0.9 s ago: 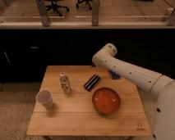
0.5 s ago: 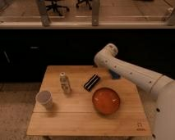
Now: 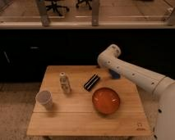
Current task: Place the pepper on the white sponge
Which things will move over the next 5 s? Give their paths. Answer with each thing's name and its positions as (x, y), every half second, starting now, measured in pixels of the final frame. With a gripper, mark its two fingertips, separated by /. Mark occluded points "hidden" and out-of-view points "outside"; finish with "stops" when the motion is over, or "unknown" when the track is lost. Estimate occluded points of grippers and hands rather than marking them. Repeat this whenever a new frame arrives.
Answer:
red pepper: (100, 66) (101, 66) (102, 67) (103, 67) (105, 68) (106, 68) (107, 69) (109, 70) (109, 70) stops
robot's right gripper: (101, 65)/(100, 64) (102, 65)/(101, 64) (103, 65)/(103, 64) (105, 66)/(105, 65) (106, 66)/(106, 65) (108, 67)/(107, 66) (109, 68)/(109, 67) (110, 69)/(110, 68) stops

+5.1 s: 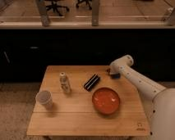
robot's right gripper: (111, 69)/(111, 69) (111, 70)/(111, 69) (111, 71)/(111, 69) (111, 75)/(111, 65) (112, 77)/(110, 62) (111, 76)/(110, 62) (111, 76)/(110, 61) (111, 77)/(111, 61) (111, 76)/(111, 61) (112, 76)/(113, 61) (113, 76)/(115, 61)

